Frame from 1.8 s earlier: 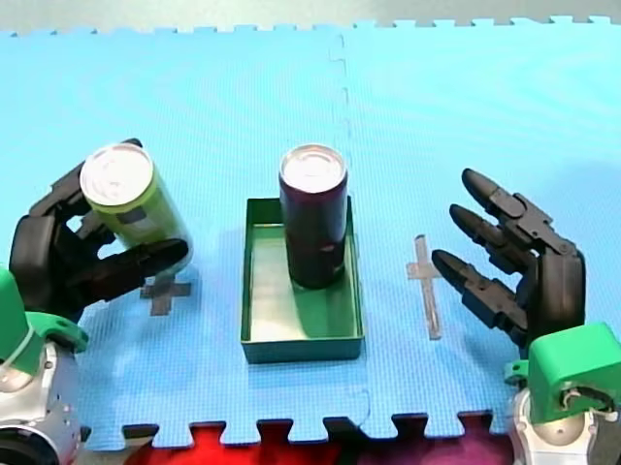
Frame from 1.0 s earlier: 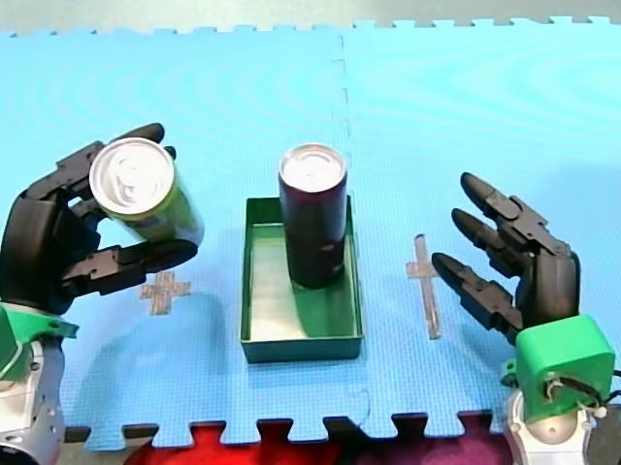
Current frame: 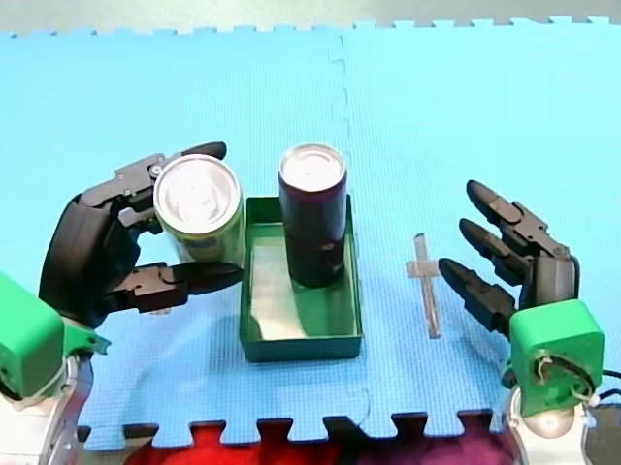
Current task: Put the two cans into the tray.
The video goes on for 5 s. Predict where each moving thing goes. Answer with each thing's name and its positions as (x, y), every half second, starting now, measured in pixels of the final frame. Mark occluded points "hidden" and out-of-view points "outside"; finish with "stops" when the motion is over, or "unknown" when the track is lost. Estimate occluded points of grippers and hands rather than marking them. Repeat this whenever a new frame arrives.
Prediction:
green can: (201, 215) (223, 217) (239, 216) (248, 213) (255, 214) (269, 232) (261, 264) (256, 274) (258, 274) (266, 277) (264, 275)
dark purple can: (313, 216) (313, 216) (313, 216) (313, 215) (318, 215) (325, 217) (322, 227) stops
robot's left hand: (237, 223) (260, 231) (271, 229) (281, 225) (289, 224) (301, 239) (294, 285) (295, 288) (295, 287) (297, 291) (294, 286)
robot's right hand: (439, 239) (440, 239) (440, 240) (440, 237) (446, 235) (454, 235) stops

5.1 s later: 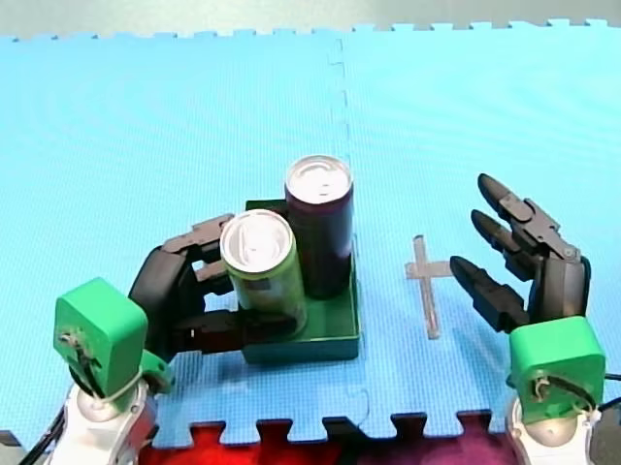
green can: (264, 275) (264, 277) (270, 282) (273, 285) (273, 284) (259, 280) (262, 276) stops
robot's left hand: (294, 286) (294, 289) (293, 312) (286, 312) (285, 311) (256, 294) (249, 289) (248, 288) (226, 277) (188, 267) (144, 233)

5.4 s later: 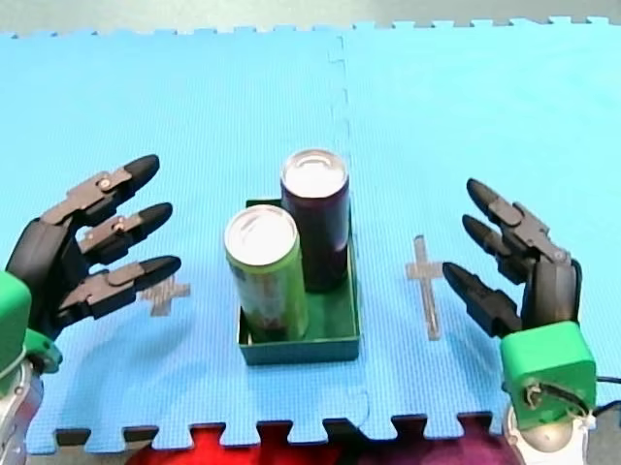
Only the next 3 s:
robot's left hand: (172, 235) (194, 230) (190, 229) (154, 228) (145, 230) (158, 235) (160, 235)

